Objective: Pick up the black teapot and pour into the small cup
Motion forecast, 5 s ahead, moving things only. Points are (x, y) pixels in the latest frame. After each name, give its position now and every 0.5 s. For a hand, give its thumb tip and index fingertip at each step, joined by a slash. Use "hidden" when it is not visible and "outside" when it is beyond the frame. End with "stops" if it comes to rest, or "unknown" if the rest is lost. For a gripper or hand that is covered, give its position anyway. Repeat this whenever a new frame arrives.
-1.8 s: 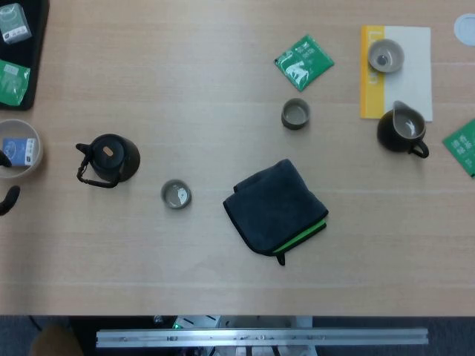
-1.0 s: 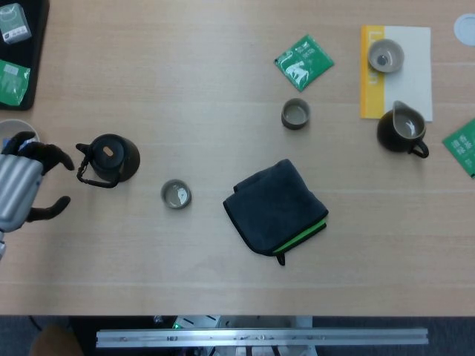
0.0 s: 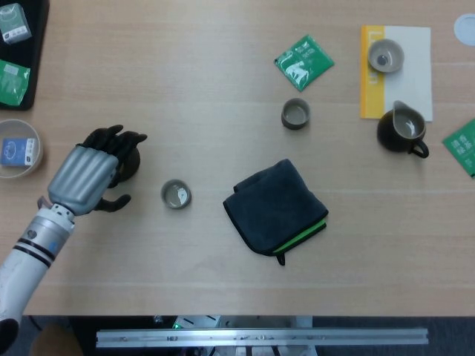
black teapot: (112, 159) (112, 159) (105, 152) (102, 150) (102, 150) (102, 150) (102, 150) (117, 160) (129, 167) (136, 171) (136, 171)
five-fingered robot hand: (128, 197)/(145, 136) (124, 185)/(135, 126) (104, 174)/(110, 117) (108, 173)/(110, 117) (102, 165)/(106, 118) (92, 157)/(82, 114) (98, 158)/(82, 125) (117, 170)/(106, 138) (111, 185)/(120, 134) (105, 198)/(126, 134) (112, 200)/(131, 136)

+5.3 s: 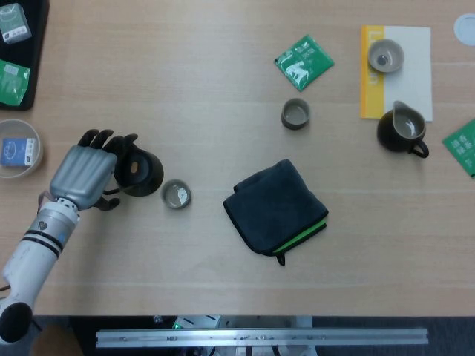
black teapot: (136, 171) (136, 164) (135, 155) (143, 148) (156, 142) stops
five-fingered robot hand: (118, 200)/(136, 136) (112, 182)/(127, 118) (105, 163)/(118, 99) (113, 147)/(125, 83) (128, 134)/(140, 69) (141, 153)/(159, 85) (160, 172)/(181, 106) (171, 187)/(195, 134) (176, 204)/(200, 156) (170, 207)/(193, 160) (162, 201)/(184, 155)

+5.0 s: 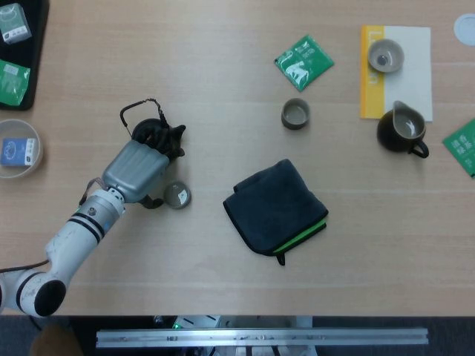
black teapot: (155, 139) (137, 129) (131, 125) (131, 125) (131, 125) (130, 128) (128, 137) (127, 146) (128, 150) stops
five-fingered robot hand: (162, 201)/(183, 154) (140, 195)/(160, 147) (135, 176)/(152, 121) (139, 152)/(152, 88) (132, 137)/(137, 76) (130, 136)/(133, 81) (124, 143)/(128, 94) (116, 159)/(119, 112) (111, 175)/(107, 130) (114, 179)/(109, 132) (127, 190)/(117, 147)

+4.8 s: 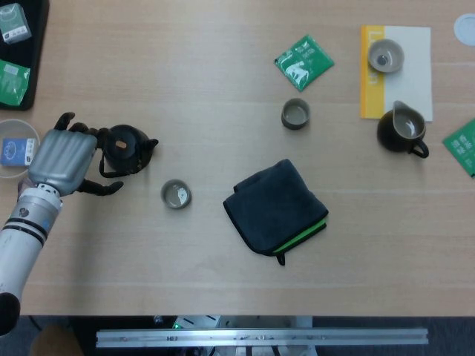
black teapot: (128, 150) (128, 150) (128, 150) (128, 150) (128, 150) (127, 151) (127, 153) (127, 155) (123, 158) (114, 155) (103, 147)
five-fingered robot hand: (121, 183)/(112, 140) (134, 199)/(123, 154) (139, 200)/(125, 157) (143, 201)/(128, 160) (145, 204)/(130, 164) (144, 207)/(130, 169) (144, 207)/(128, 178) (145, 198)/(124, 182) (147, 170)/(119, 168) (141, 141)/(114, 148) (131, 136)/(103, 136)

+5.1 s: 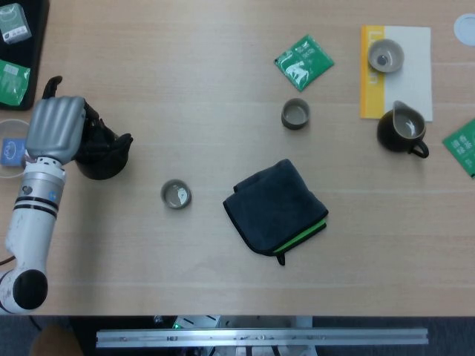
black teapot: (102, 151) (98, 143) (85, 131) (83, 131) (97, 151) (102, 161) (105, 169) (117, 179) (128, 185) (127, 183) (123, 180)
five-fingered robot hand: (129, 136)/(100, 133) (122, 121)/(93, 127) (104, 103)/(79, 114) (98, 105)/(80, 116) (115, 129)/(100, 136) (124, 150)/(112, 147) (129, 163)/(118, 157) (144, 176)/(136, 168) (157, 182)/(150, 175) stops

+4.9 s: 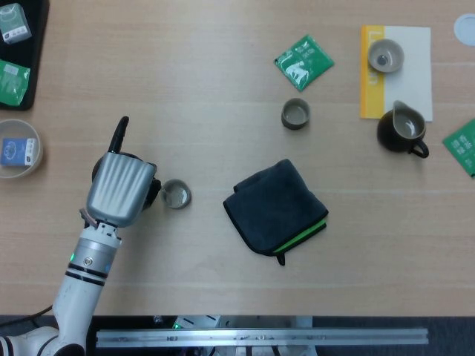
black teapot: (124, 181) (122, 179) (123, 180) (126, 180) (129, 170) (131, 153) (122, 147) (120, 148) (122, 147) stops
five-fingered robot hand: (158, 182)/(153, 176) (158, 181)/(153, 175) (159, 181)/(154, 175) (157, 179)/(151, 171) (152, 167)/(143, 158) (141, 146)/(137, 133) (131, 136)/(127, 125) (124, 141)/(122, 128) (128, 148)/(126, 128) (121, 153)/(125, 106) (68, 147)/(66, 100)

